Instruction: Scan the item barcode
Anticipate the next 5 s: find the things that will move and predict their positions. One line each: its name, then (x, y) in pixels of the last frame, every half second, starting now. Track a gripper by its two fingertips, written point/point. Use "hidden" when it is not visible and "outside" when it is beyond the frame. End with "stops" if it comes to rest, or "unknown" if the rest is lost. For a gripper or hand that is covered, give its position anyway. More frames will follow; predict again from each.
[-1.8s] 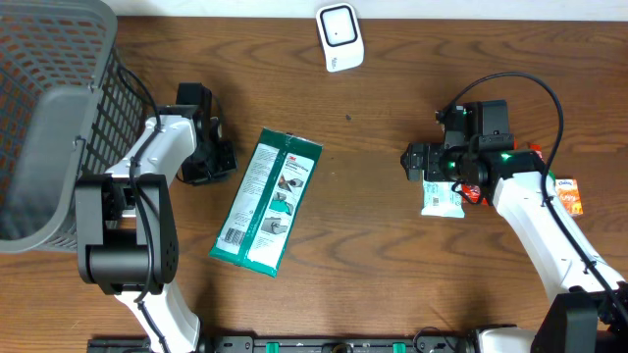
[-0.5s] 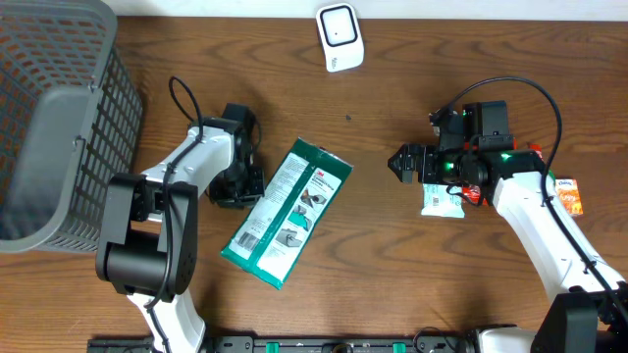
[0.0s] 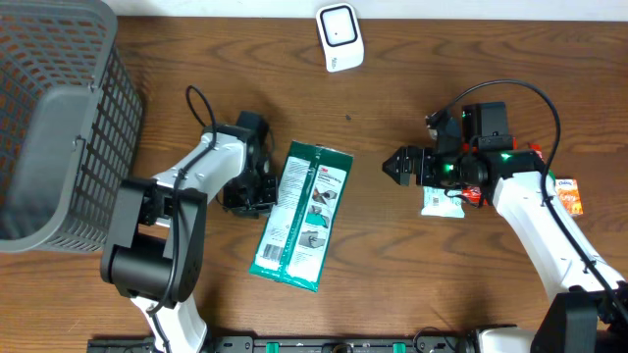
green and white 3M package: (302, 216) (320, 217) (319, 217) (311, 216) (311, 215) (310, 215) (310, 215) (308, 215) (307, 215) (309, 217) (328, 210)
robot's left gripper: (261, 217)/(269, 216) (280, 211)/(290, 211) (281, 211)/(291, 211) (281, 211)/(291, 211) (283, 211)/(293, 211) (283, 211)/(293, 211) (283, 211)/(293, 211) (283, 211)/(293, 211) (284, 211)/(293, 210) (281, 206)/(294, 205) (219, 162)/(242, 154)
robot's right gripper: (384, 167)/(420, 173) (362, 191)/(386, 196) (332, 216)/(351, 220) (326, 216)/(336, 220) (319, 216)/(330, 219) (313, 218)/(324, 220) (312, 215)/(323, 216) (310, 217)/(319, 217) (306, 220)/(312, 219) (312, 223)/(312, 223) (327, 218)/(327, 218)

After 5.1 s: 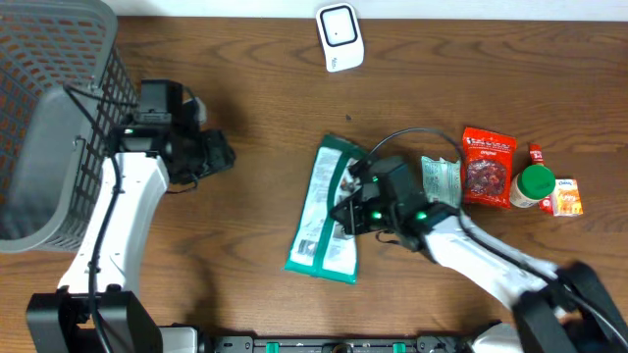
green and white 3M package: (332, 209) (361, 193) (391, 165) (419, 88) hidden hidden (343, 5) (339, 8) (335, 14) (337, 19) hidden
robot's left gripper: (209, 165)/(234, 156) (198, 168)/(233, 154) stops
robot's right gripper: (333, 214)/(334, 214) (362, 204)/(363, 204) (385, 168)/(386, 168) (404, 85)/(404, 85) (372, 36)/(372, 36) outside outside outside (317, 11)/(317, 10) (330, 12)/(330, 12) (374, 27)/(374, 27)

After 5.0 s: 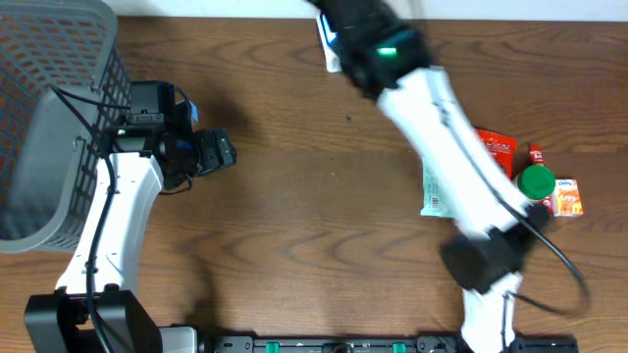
green and white 3M package: hidden (438, 103) (447, 147) (438, 160) (421, 165) stops
robot's right gripper: (374, 27)/(374, 27) (432, 109)/(432, 109) (443, 146)/(443, 146) (437, 167)/(465, 162) (430, 166)/(473, 159) (426, 165)/(470, 158) (426, 165)/(470, 158) (426, 165)/(470, 158) (426, 165)/(470, 158) (442, 138)/(493, 130) (475, 134)/(540, 124)

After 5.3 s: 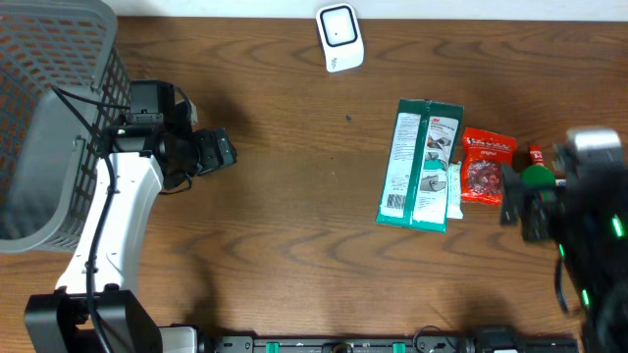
robot's left gripper: (195, 169)/(235, 153) (195, 169)/(236, 153) (195, 169)/(236, 153) (195, 169)/(236, 153) (195, 169)/(236, 153) (195, 169)/(236, 153) (195, 169)/(236, 153) (180, 154)/(225, 139) (141, 179)/(199, 177) (126, 239)/(191, 249) (124, 226)/(189, 239)
robot's right gripper: (507, 171)/(585, 164) (510, 250)/(588, 248) (495, 194)/(567, 191) (466, 189)/(524, 187) (453, 200)/(505, 199) stops

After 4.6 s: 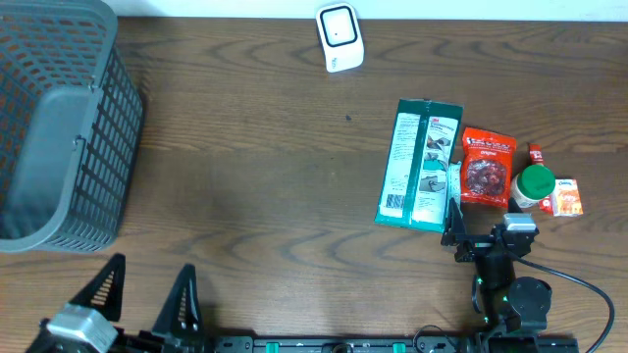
robot's left gripper: (129, 249)/(193, 259) (117, 211)/(186, 227) (143, 181)/(200, 192) (156, 187)/(203, 185) (167, 201)/(213, 197) stops

